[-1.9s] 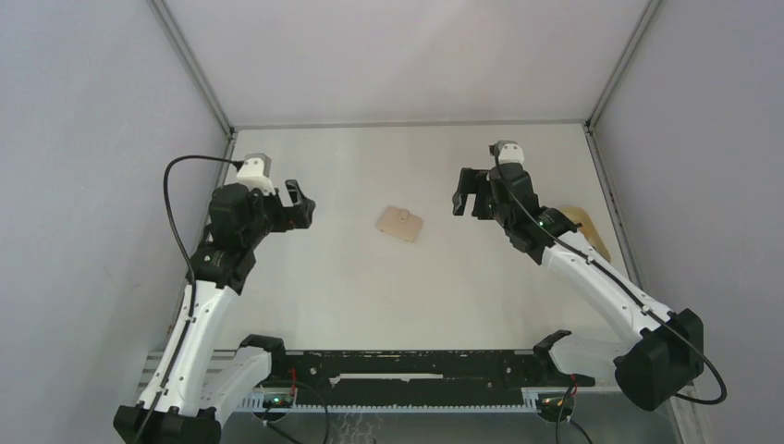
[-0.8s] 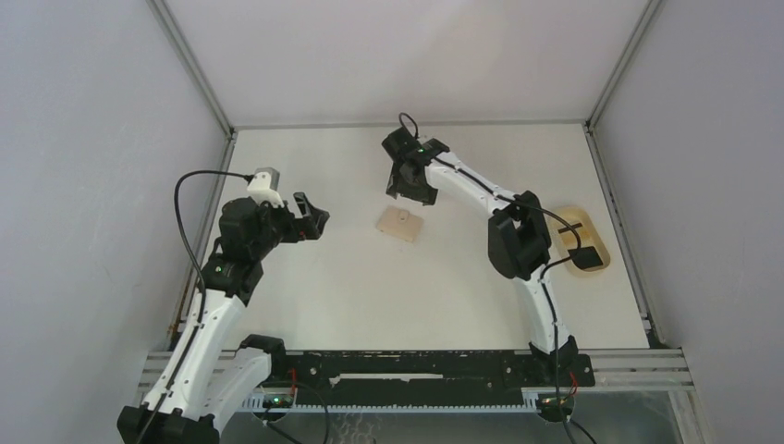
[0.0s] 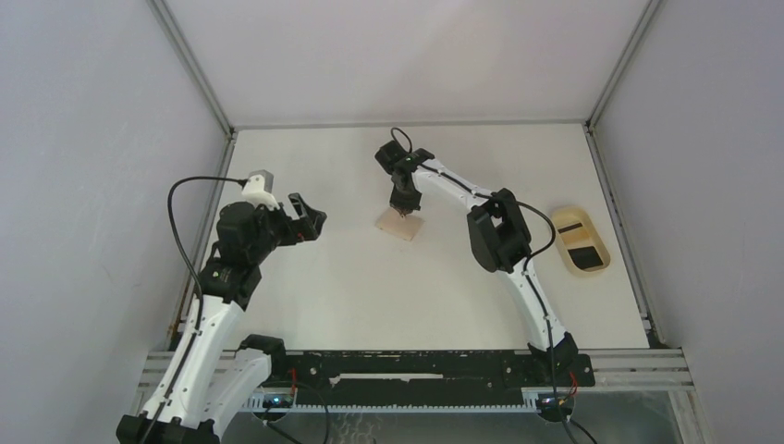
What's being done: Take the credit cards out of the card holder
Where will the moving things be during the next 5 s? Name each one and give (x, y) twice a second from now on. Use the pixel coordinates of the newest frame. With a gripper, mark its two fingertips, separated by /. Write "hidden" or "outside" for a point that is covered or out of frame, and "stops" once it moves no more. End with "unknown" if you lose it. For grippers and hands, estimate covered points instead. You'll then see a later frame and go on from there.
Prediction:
tan card holder: (399, 223) (403, 232) (405, 241) (398, 231) (396, 225) (401, 217) (404, 213) (401, 209) (404, 221) (405, 228) (402, 227)
robot's left gripper: (292, 218)/(323, 214) (296, 180)/(328, 182) (307, 195)/(337, 195) (355, 249)/(375, 248) (372, 234)/(387, 231) (392, 215)/(395, 214) (392, 212)/(392, 212) (392, 207)/(392, 207) (394, 217)/(394, 217) stops
robot's right gripper: (405, 213)/(405, 213) (408, 221)/(408, 221) (411, 233)/(411, 233) (407, 220)/(407, 220) (401, 213)/(401, 213) (405, 206)/(405, 206) (414, 196)/(414, 197) (422, 197)/(439, 205) (426, 210)/(446, 202) (425, 209)/(441, 201) (422, 223)/(433, 217)

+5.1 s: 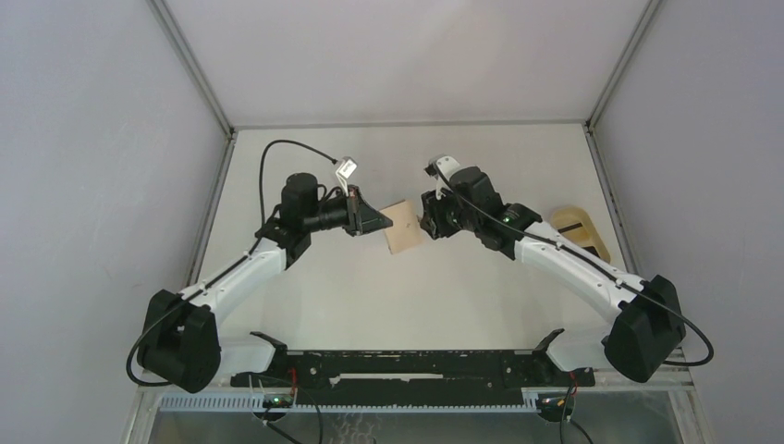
tan card holder: (402, 227) (403, 227) (404, 226) (405, 229) (424, 268) (430, 274) (451, 255) (466, 243) stops
robot's left gripper: (391, 222)/(391, 222) (392, 222)/(392, 222) (393, 221)/(393, 221) (394, 222)/(394, 222) (385, 240)/(393, 241) (386, 242)/(399, 244) (400, 251)/(411, 253) (406, 250)/(417, 253) (418, 248)/(429, 247) (427, 243)/(436, 241) (439, 235)/(443, 234)
robot's right gripper: (421, 225)/(432, 219) (421, 224)/(428, 220) (421, 219)/(426, 216) (424, 217)/(424, 217) (433, 257)/(433, 257) (433, 268)/(433, 268) (472, 233)/(472, 233) (504, 251)/(504, 251) (498, 255)/(498, 255) (490, 255)/(490, 255) (487, 256)/(487, 256)

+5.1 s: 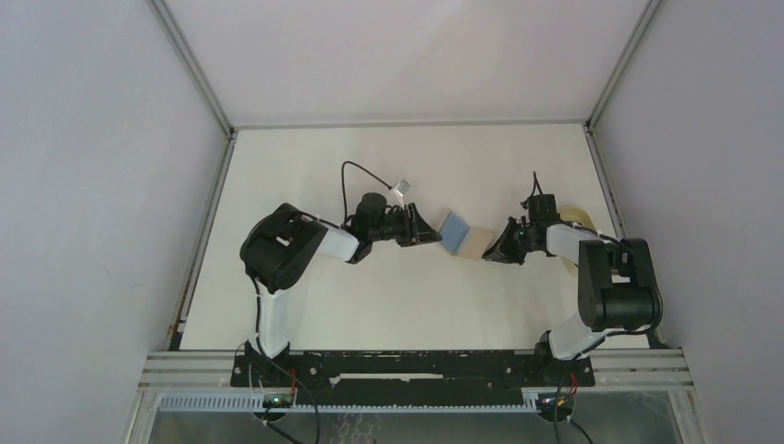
tan card holder: (466, 237) (463, 239) (462, 238) (463, 233) (460, 233) (441, 238) (402, 245) (397, 244) (397, 242) (396, 243) (392, 246)
robot's left gripper: (436, 240)/(442, 238) (431, 249)/(436, 248) (429, 246)/(436, 245) (436, 225)/(443, 223) (441, 222)/(441, 222) (418, 238)/(418, 238) (375, 248)/(375, 248) (370, 248)/(370, 248) (373, 251)/(373, 251) (372, 255)/(375, 254) (367, 261)/(381, 253)
robot's right gripper: (485, 256)/(485, 256) (484, 257)/(484, 257) (483, 257)/(483, 257) (479, 259)/(479, 259) (476, 259)/(476, 259) (453, 253)/(463, 257) (421, 244)/(443, 255) (407, 253)/(426, 262) (399, 249)/(410, 257) (403, 256)/(403, 256) (402, 259)/(402, 259)

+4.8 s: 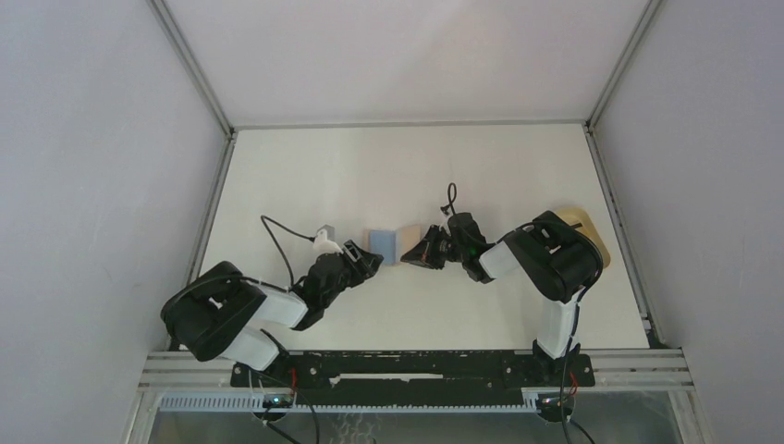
tan card holder: (392, 245) (391, 248) (390, 250) (390, 250) (398, 244) (397, 245) (397, 252) (397, 252) (396, 259) stops
robot's left gripper: (367, 263)/(381, 256) (366, 257)/(378, 249) (362, 255)/(367, 251) (363, 256)/(363, 256) (376, 244)/(376, 244) (374, 247)/(374, 247) (373, 253)/(373, 253) (369, 253)/(369, 253) (368, 259)/(368, 259) stops
robot's right gripper: (402, 258)/(402, 258) (401, 261)/(401, 261) (401, 263)/(401, 263) (401, 263)/(401, 263) (404, 260)/(404, 260) (405, 260)/(405, 260) (399, 257)/(412, 261) (381, 231)/(405, 229) (371, 241)/(397, 236) (369, 257)/(394, 251) (368, 251)/(394, 245)

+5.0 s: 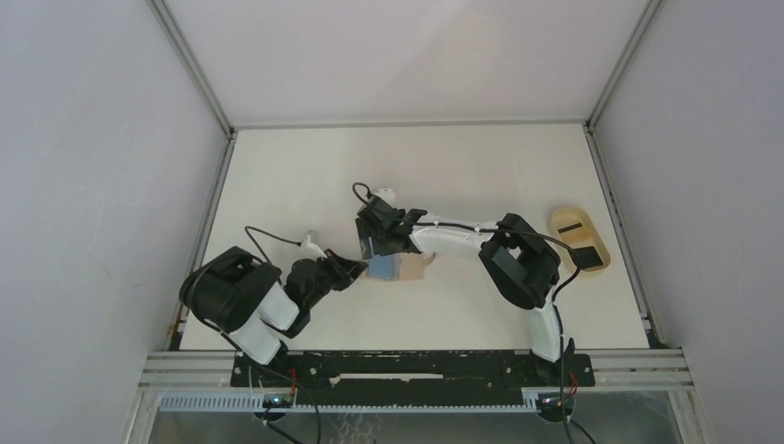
tan card holder: (394, 264) (390, 263) (386, 262) stops
robot's right gripper: (368, 252)/(394, 246) (375, 257)/(401, 251) (397, 267)/(423, 259) (388, 248)/(414, 240) (378, 257)/(392, 256) (372, 260)/(386, 261) (367, 258)/(379, 261) (365, 257)/(374, 259) (361, 257)/(369, 259) (356, 265)/(365, 267) (353, 266)/(361, 268)

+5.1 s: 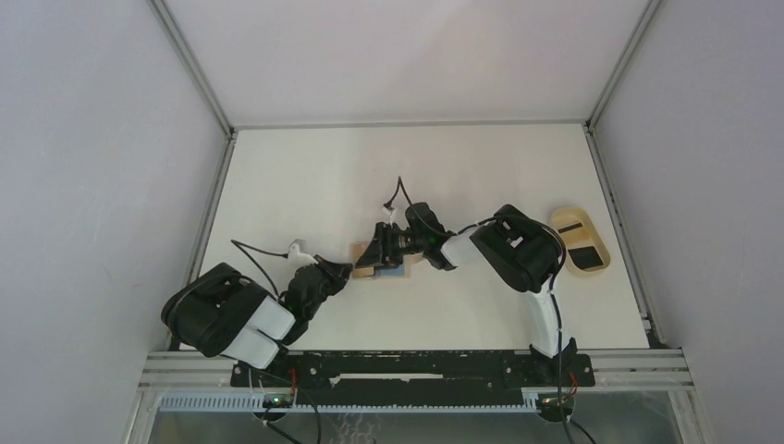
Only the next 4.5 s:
gold credit card: (365, 260) (378, 260) (389, 259) stops
robot's right gripper: (355, 265)/(362, 268) (371, 267)/(376, 269) (397, 265)/(397, 265) (418, 243)/(426, 246) (386, 253)/(399, 258) (391, 241)/(405, 246) (386, 247)/(401, 250) stops

